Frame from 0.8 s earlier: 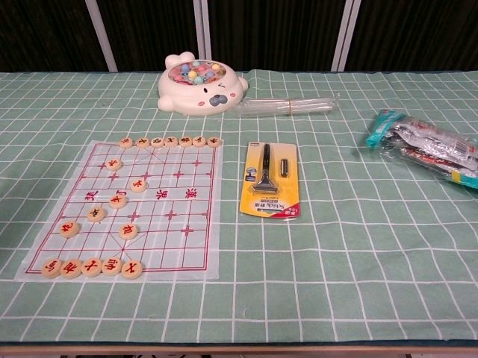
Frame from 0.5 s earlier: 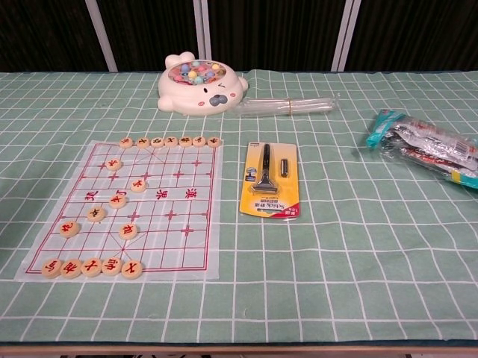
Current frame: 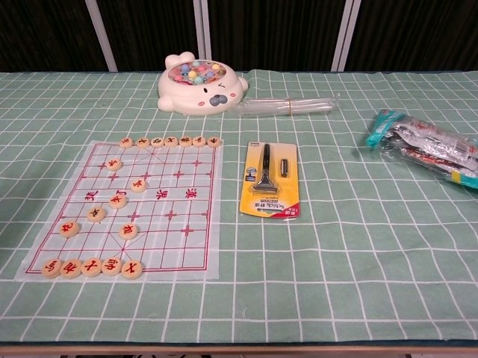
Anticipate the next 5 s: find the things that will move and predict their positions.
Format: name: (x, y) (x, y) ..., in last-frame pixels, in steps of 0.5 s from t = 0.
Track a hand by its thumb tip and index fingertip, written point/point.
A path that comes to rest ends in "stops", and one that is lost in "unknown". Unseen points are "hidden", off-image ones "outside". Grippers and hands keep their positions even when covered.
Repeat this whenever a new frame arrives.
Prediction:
round wooden Chinese chess piece with red character: (114, 164) (114, 164) (114, 164) (114, 164) (114, 164) (114, 164) (114, 164) (114, 164) (114, 165) (119, 155) (125, 155)
left robot hand: outside outside outside (36, 154)/(49, 131) (76, 161)/(86, 140) (109, 168)/(117, 149) (114, 173)/(120, 155) (112, 172)/(119, 157) (113, 172)/(120, 158) (119, 162)/(125, 149) (124, 162)/(129, 149)

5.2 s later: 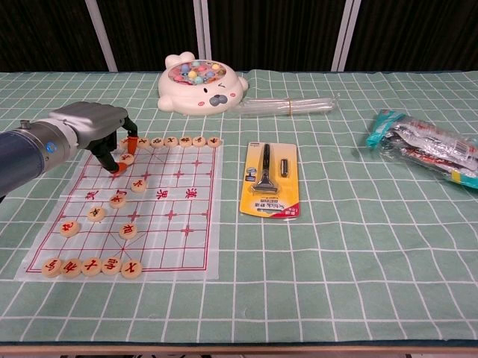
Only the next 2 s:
left robot hand: (125, 166)/(131, 154) (131, 169)/(137, 155) (131, 170)/(138, 153) (122, 158)/(135, 124) (108, 141)/(125, 93)

